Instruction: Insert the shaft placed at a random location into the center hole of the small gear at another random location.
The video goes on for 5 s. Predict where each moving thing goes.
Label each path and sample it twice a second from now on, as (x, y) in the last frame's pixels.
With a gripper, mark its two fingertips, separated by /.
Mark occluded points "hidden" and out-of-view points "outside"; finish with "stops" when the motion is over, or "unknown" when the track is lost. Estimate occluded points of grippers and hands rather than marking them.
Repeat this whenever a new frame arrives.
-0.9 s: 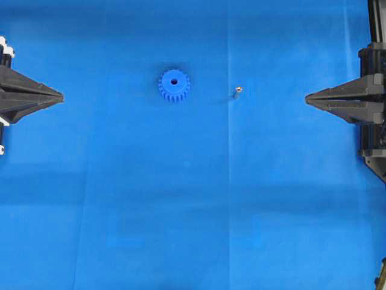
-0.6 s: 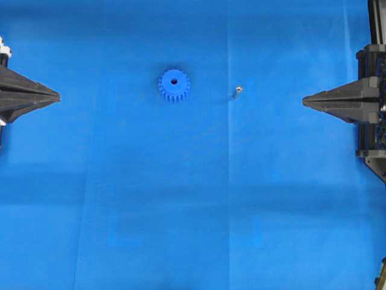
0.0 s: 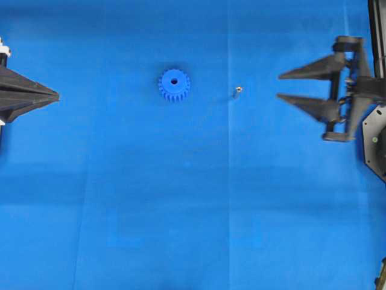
small metal shaft: (238, 92) (238, 92) (238, 92) (238, 92) (237, 91) (236, 88) (214, 83) (188, 77) (176, 70) (171, 69) (173, 70)
robot's right gripper: (283, 97)/(285, 76) (245, 106)/(253, 77) (233, 104)/(243, 79) (234, 97)/(239, 84) (235, 91)/(237, 88) (234, 86)/(235, 83) (217, 82)/(219, 79) (172, 72)/(174, 69) (169, 67)/(171, 63) stops

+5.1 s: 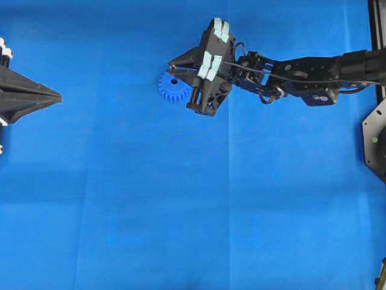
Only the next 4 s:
small metal shaft: (173, 70) (172, 72) (172, 77) (173, 79) (175, 81) stops
robot's right gripper: (169, 68)/(170, 65) (166, 70)/(168, 67) (168, 76)/(169, 73) (168, 77)/(169, 74) (170, 81)/(171, 78) (166, 92)/(176, 67) (162, 90)/(175, 58) (162, 81)/(176, 47) (179, 86)/(192, 52)

